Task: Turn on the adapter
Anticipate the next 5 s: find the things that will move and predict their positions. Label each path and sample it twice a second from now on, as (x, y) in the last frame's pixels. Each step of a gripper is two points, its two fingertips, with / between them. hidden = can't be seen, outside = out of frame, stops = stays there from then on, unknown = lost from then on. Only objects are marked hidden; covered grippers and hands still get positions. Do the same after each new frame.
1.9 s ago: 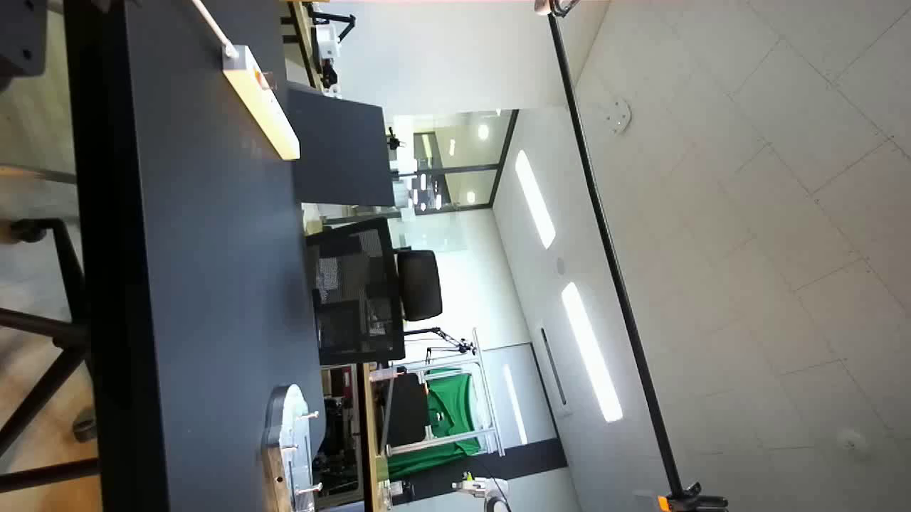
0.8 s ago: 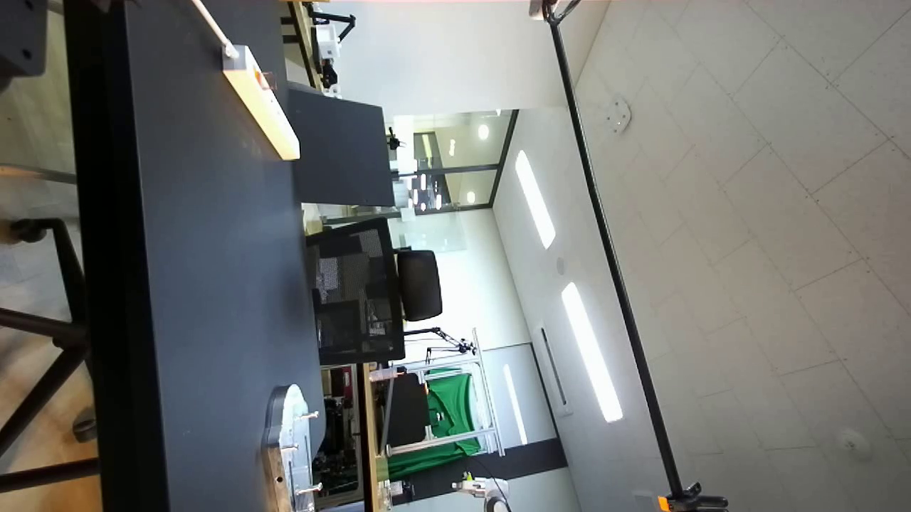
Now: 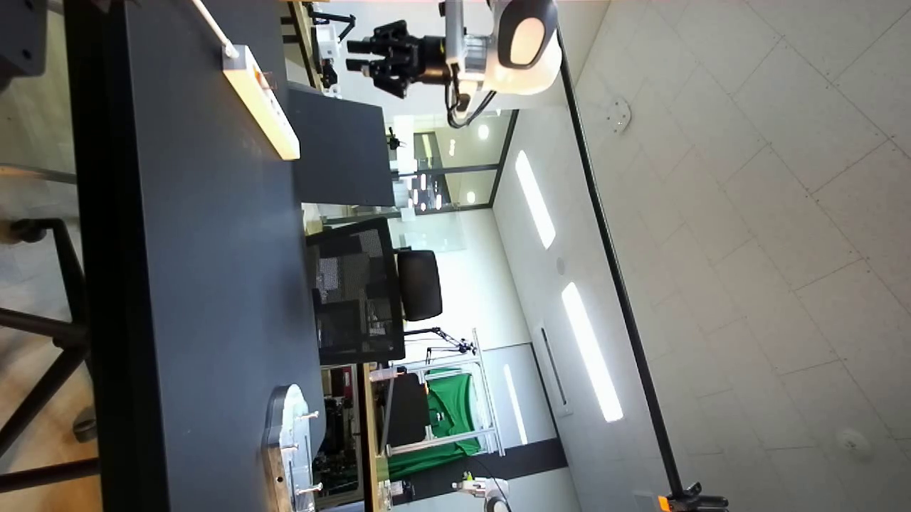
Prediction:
black robot gripper: (347, 46)/(347, 65) (323, 76)/(323, 84) (323, 82)/(323, 87) (323, 82)/(323, 87) (323, 82)/(323, 86) (315, 81)/(315, 85) (295, 78)/(295, 83) (277, 72)/(277, 77) (268, 68)/(268, 73) (258, 69)/(259, 73) (255, 71)/(256, 75)

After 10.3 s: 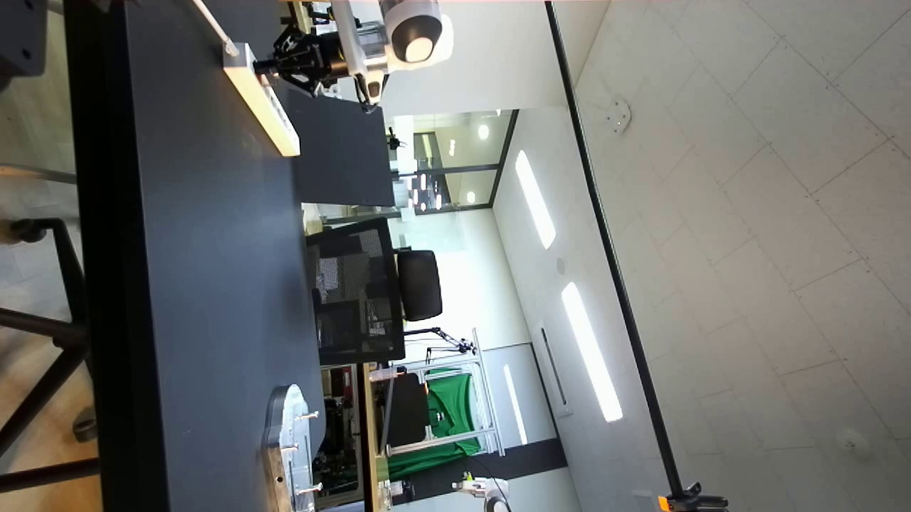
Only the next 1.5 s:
black robot gripper: (253, 65)/(255, 70) (257, 67)/(258, 71) (284, 61)/(286, 72) (317, 51)/(320, 73)

